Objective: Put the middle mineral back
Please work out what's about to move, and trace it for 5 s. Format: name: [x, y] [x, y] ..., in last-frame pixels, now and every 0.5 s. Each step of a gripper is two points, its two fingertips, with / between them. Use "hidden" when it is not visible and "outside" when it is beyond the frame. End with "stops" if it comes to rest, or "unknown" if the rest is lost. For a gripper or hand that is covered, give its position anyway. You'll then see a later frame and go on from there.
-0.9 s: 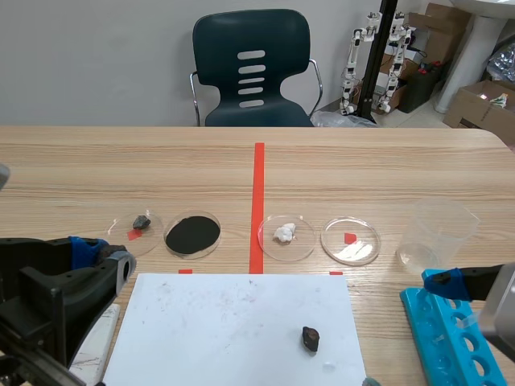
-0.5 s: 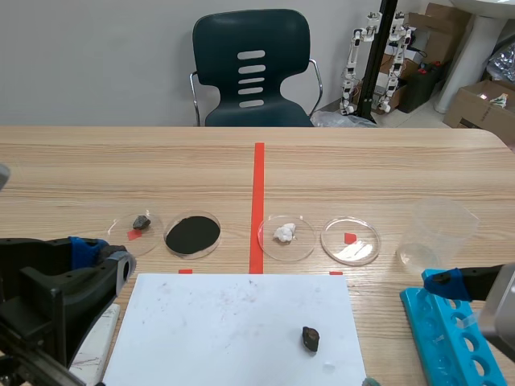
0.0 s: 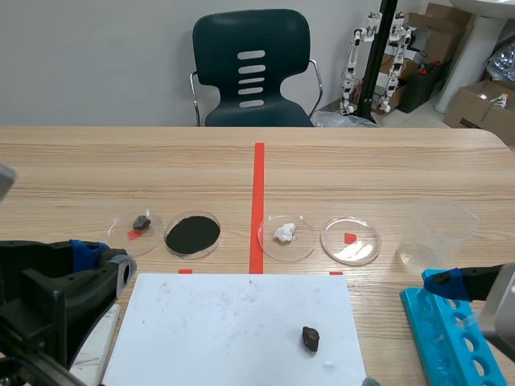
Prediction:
dark gray-brown mineral: [113, 257] [175, 272] hidden hidden hidden hidden hidden [237, 302] hidden [237, 302] [237, 302]
robot's left gripper: [107, 257]/[121, 263] [169, 272]/[181, 278] [180, 294]/[192, 296] [207, 287]/[218, 287] [223, 297]/[234, 296] [221, 300]/[233, 300] [216, 308]/[228, 308] [190, 306]/[255, 309] [173, 288]/[245, 291] [134, 295]/[209, 303] [135, 290]/[210, 299]

